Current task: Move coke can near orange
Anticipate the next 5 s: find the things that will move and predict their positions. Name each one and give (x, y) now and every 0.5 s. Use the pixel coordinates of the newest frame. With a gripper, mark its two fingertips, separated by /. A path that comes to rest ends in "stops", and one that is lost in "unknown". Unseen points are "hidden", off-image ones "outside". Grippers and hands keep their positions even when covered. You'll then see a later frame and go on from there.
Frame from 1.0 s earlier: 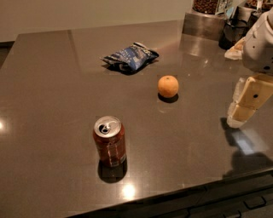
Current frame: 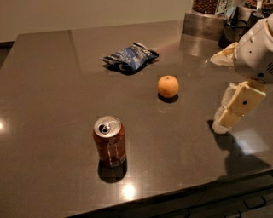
red coke can: (110, 141) (110, 141) (110, 141) (110, 141) (110, 141) (110, 141) (110, 138) (128, 119) (151, 93) (165, 85) (173, 86)
robot gripper: (218, 131)/(212, 60) (197, 144)/(190, 73) (170, 166)/(162, 92) (141, 174)/(135, 99) (117, 178)/(113, 103) (107, 170)/(104, 106) (101, 151)/(100, 117) (118, 129)/(118, 98) (139, 100)/(142, 72) (153, 90)/(158, 65) (161, 90)/(167, 67)

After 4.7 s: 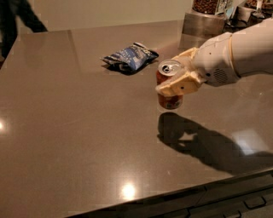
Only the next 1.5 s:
red coke can: (170, 84) (175, 87) (178, 88) (179, 89)
robot gripper: (157, 89)/(163, 64) (163, 90)/(169, 69) (166, 91)/(173, 72) (168, 91)/(174, 73)

